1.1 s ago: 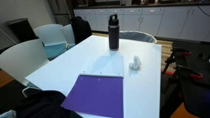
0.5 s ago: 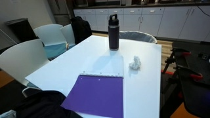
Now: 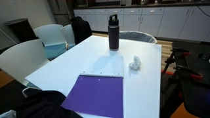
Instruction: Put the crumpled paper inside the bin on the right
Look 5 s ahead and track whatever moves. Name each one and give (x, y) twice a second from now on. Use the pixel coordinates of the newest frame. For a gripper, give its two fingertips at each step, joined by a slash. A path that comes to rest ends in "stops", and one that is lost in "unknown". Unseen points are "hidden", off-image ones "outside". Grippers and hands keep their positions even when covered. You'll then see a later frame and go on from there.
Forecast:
crumpled white paper: (135, 63) (135, 63) (135, 63) (135, 63) (135, 63) (135, 64) (136, 59) (140, 39) (141, 22) (136, 18) (133, 19)
gripper: (158, 2)/(156, 1) (151, 22)/(146, 25) (147, 25)/(141, 27) (140, 44)/(132, 48) (138, 54)/(131, 60) (136, 59)/(132, 61) (135, 56)/(135, 56) (141, 35)/(141, 35) (142, 18)/(142, 18) (137, 15)/(137, 15) (134, 16)/(134, 16)

